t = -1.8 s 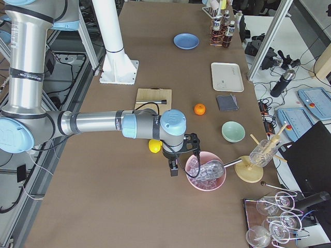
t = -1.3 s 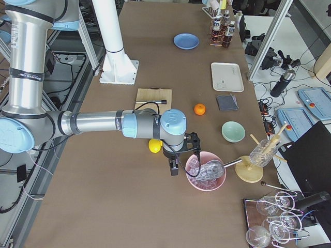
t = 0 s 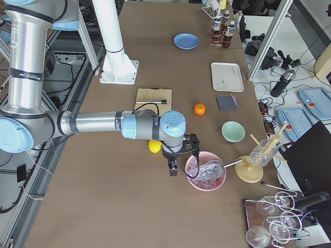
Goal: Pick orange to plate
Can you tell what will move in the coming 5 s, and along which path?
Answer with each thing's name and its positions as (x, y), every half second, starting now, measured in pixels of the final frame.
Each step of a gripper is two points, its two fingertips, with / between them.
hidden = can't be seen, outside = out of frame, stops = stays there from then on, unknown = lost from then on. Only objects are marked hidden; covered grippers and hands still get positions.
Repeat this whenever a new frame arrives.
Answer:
robot's left gripper: outside outside outside outside outside/(176, 3) (178, 14)/(178, 17) (181, 25)/(181, 28) (181, 32)/(181, 35) (181, 34)/(182, 36) (182, 35)/(182, 35) (184, 38)/(184, 38)
robot's right gripper: (170, 154)/(172, 172) (169, 153)/(172, 171) (169, 152)/(172, 170) (169, 152)/(172, 170) (170, 148)/(173, 166) (170, 144)/(174, 161) (171, 142)/(175, 159) (170, 141)/(175, 158) (170, 141)/(175, 157) (171, 138)/(176, 154) (187, 113)/(190, 128)

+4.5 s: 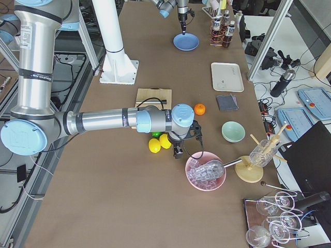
blue plate: (186, 42) (189, 46) (184, 56) (178, 64) (174, 67) (173, 70) stops
orange: (200, 109) (200, 109) (200, 109) (200, 109) (200, 109) (200, 109) (200, 109) (198, 104) (191, 89) (185, 74) (178, 70)
robot's left gripper: (182, 35)/(182, 35) (184, 37)/(184, 37) (181, 50)/(181, 50) (171, 59)/(171, 60) (169, 61)/(169, 61) (168, 61)/(168, 62) (168, 61)/(169, 63) (167, 60)/(169, 63) (167, 58)/(169, 61) (174, 48)/(176, 50) (180, 38)/(181, 41)
robot's right gripper: (170, 139)/(175, 155) (186, 116)/(189, 131) (189, 97)/(191, 110) (189, 96)/(191, 108) (189, 99)/(191, 110) (194, 102)/(195, 112) (197, 104)/(199, 114) (200, 104)/(202, 112) (201, 93)/(202, 101) (190, 69)/(189, 77) (176, 65)/(175, 72)

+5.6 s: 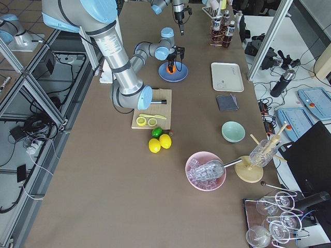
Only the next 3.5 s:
robot's left gripper: (180, 33)/(181, 36) (180, 32)/(181, 35) (182, 29)/(183, 32) (189, 11)/(189, 14) outside outside outside outside
robot's right gripper: (173, 65)/(172, 72) (172, 67)/(171, 74) (173, 65)/(172, 74) (180, 68)/(180, 78) (190, 105)/(194, 118) (182, 152)/(188, 170) (178, 161)/(184, 180) (177, 162)/(183, 181)

